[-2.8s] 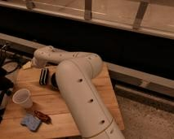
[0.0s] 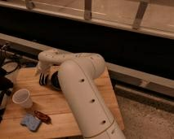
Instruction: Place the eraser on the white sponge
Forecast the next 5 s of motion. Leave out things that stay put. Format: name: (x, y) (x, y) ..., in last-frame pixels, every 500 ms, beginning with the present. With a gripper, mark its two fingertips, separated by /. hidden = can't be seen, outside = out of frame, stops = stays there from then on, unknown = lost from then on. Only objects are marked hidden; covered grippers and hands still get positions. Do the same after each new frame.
black and white striped eraser: (44, 77) (44, 77) (43, 77) (43, 77) (43, 78) (42, 78) (42, 79) (41, 79) (40, 80) (39, 80) (39, 81)
robot's right gripper: (33, 76)/(46, 76) (33, 73)/(48, 72) (34, 73)/(49, 73) (32, 75)/(47, 74) (33, 77)/(47, 77) (37, 78)/(43, 78) (38, 77)/(40, 77) (37, 76)/(38, 76) (35, 74)/(37, 74) (37, 73)/(39, 73) (36, 75)/(38, 75)

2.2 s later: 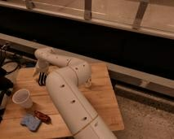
black and white striped eraser: (43, 78) (42, 78) (41, 79) (40, 79) (40, 80) (39, 81) (38, 81) (38, 82) (37, 83) (36, 83) (35, 84)
robot's right gripper: (34, 77)/(46, 77) (38, 78)/(41, 78) (37, 76)/(39, 76) (36, 75)/(38, 75) (35, 74)/(37, 74) (38, 73)/(39, 73) (37, 75)/(38, 75) (34, 78)/(36, 78) (30, 79)/(38, 79) (30, 79)/(38, 79) (35, 82)/(36, 82)

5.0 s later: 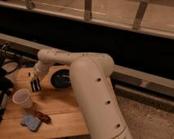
black and white striped eraser: (35, 84) (35, 86) (35, 89) (35, 91) (35, 94) (35, 96) (34, 99) (34, 101) (34, 104) (34, 106) (34, 109)
translucent plastic cup: (23, 98) (22, 99) (22, 99) (21, 99) (21, 99) (20, 99) (20, 100) (19, 100) (19, 100) stops
robot's right gripper: (35, 82)/(36, 82) (34, 88)/(35, 88) (33, 88)/(34, 88) (32, 89)/(33, 89) (31, 92)/(33, 92) (32, 94)/(33, 94) (32, 95)/(34, 95) (32, 103)/(33, 102) (33, 104)/(34, 104) (30, 106)/(36, 104) (23, 107)/(41, 104)

